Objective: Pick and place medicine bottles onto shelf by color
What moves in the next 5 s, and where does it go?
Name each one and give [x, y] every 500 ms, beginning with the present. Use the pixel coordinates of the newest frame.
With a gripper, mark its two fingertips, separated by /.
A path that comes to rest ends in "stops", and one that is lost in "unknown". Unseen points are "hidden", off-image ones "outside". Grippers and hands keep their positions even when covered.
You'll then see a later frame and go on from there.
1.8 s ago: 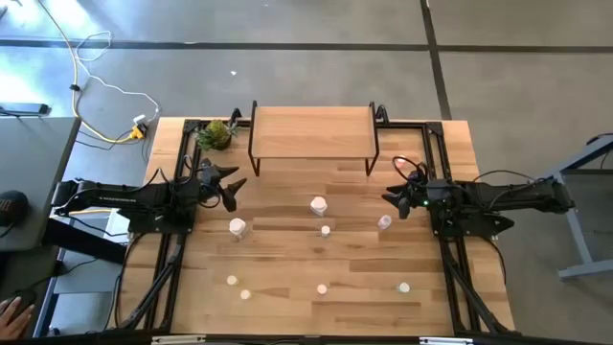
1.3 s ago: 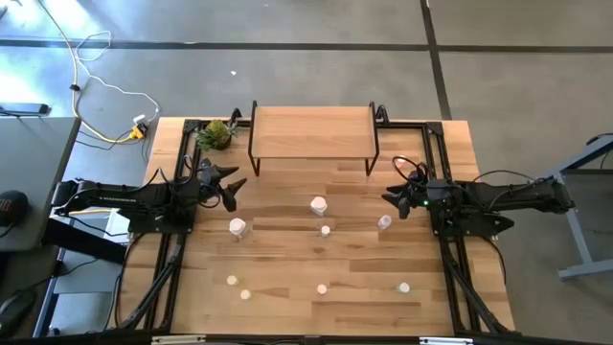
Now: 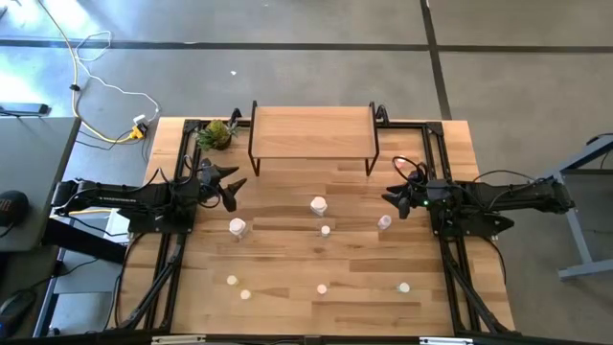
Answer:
purple-labeled medicine bottle: [384, 222] [384, 222] [384, 222] [384, 222] [384, 222] [384, 222] [384, 222] [384, 222] [381, 221] [371, 211] [345, 169]
robot's right gripper: [381, 195]/[385, 189] [381, 195]/[385, 189] [381, 194]/[386, 188] [381, 197]/[384, 190] [393, 190]/[398, 185] [391, 206]/[399, 202] [384, 216]/[396, 211] [379, 222]/[392, 217] [382, 223]/[390, 220] [364, 218]/[371, 215] [349, 165]/[355, 161]

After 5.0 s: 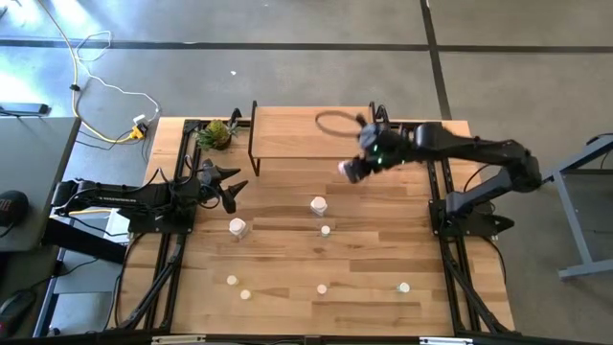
purple-labeled medicine bottle: [345, 169] [359, 113] [355, 136] [354, 142] stops
robot's left gripper: [242, 171]/[248, 182] [242, 171]/[248, 182] [242, 171]/[248, 182] [242, 171]/[248, 182] [242, 172]/[248, 182] [242, 173]/[249, 183] [243, 173]/[249, 183] [244, 171]/[250, 180] [238, 183]/[243, 194] [236, 215]/[239, 226] [235, 220]/[240, 232]
robot's right gripper: [349, 165]/[355, 161] [362, 114]/[368, 109] [355, 140]/[360, 134] [352, 144]/[357, 138] [351, 146]/[355, 140] [350, 148]/[355, 142] [351, 146]/[358, 136] [344, 133]/[352, 123] [346, 116]/[355, 106] stops

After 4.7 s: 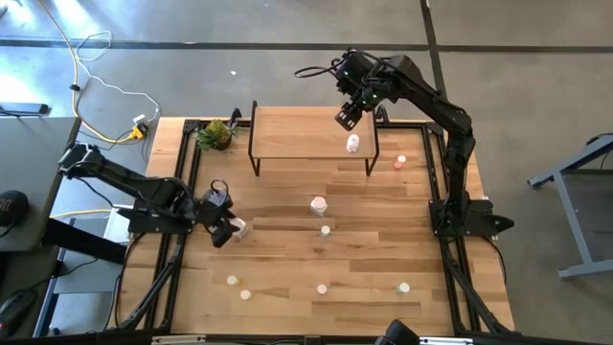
large white medicine bottle: [239, 228] [239, 228] [242, 227] [245, 224] [257, 178] [255, 122] [261, 118] [266, 116] stops
robot's left gripper: [235, 218]/[239, 230] [236, 221]/[240, 233] [237, 221]/[242, 231] [242, 218]/[246, 226] [255, 172]/[260, 181] [249, 116]/[256, 124] [258, 107]/[266, 110] [260, 114]/[269, 116] [261, 116]/[270, 118] stops

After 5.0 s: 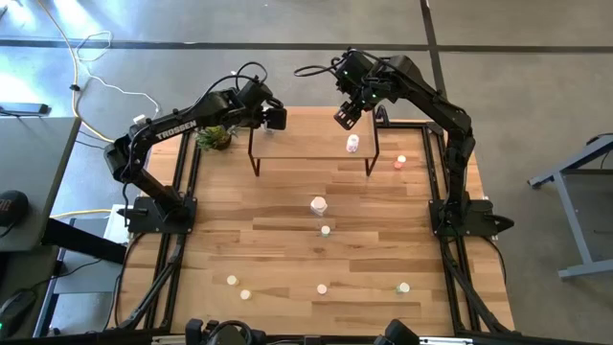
robot's left gripper: [262, 118]/[275, 119] [259, 114]/[272, 115] [261, 116]/[272, 123] [259, 148]/[264, 160] [255, 169]/[258, 181] stops
robot's right gripper: [347, 112]/[356, 103] [348, 114]/[356, 104] [343, 129]/[351, 120] [336, 171]/[344, 161] [338, 214]/[347, 204] [324, 228]/[334, 220] [323, 233]/[332, 226] [321, 232]/[329, 225] [323, 231]/[327, 227] [318, 231]/[322, 227] [310, 205]/[314, 200]

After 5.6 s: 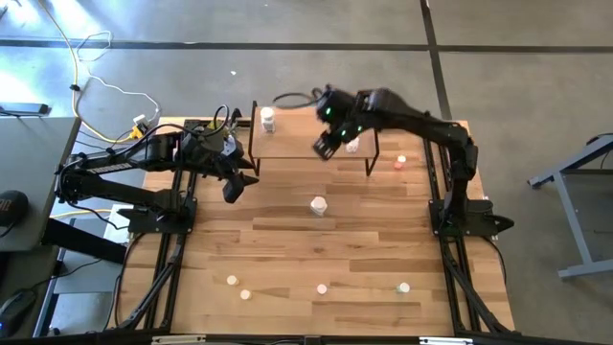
robot's left gripper: [255, 168]/[258, 180] [255, 167]/[258, 180] [255, 167]/[259, 180] [255, 168]/[259, 180] [255, 168]/[259, 180] [255, 168]/[259, 180] [247, 183]/[250, 195] [234, 216]/[233, 230] [228, 240]/[224, 255] [232, 258]/[226, 273] [237, 270]/[231, 285]
robot's right gripper: [325, 142]/[329, 137] [350, 104]/[355, 100] [352, 110]/[356, 107] [346, 117]/[350, 114] [347, 121]/[351, 117] [347, 121]/[354, 115] [345, 106]/[353, 101] [345, 105]/[354, 100] [341, 110]/[350, 104] stops

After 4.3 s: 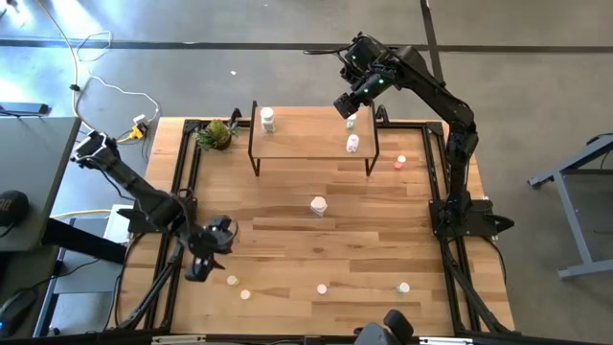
small yellow medicine bottle: [233, 281] [233, 281] [233, 281] [233, 281] [234, 279] [242, 259] [256, 209] [262, 165] [266, 137] [268, 143] [268, 145]
robot's left gripper: [231, 253]/[225, 268] [236, 264]/[230, 279] [238, 272]/[233, 287] [238, 275]/[234, 286] [237, 278]/[235, 285] [244, 254]/[244, 261] [257, 203]/[258, 210] [258, 146]/[260, 153] [267, 131]/[269, 138] [267, 141]/[269, 147] [268, 140]/[269, 146]

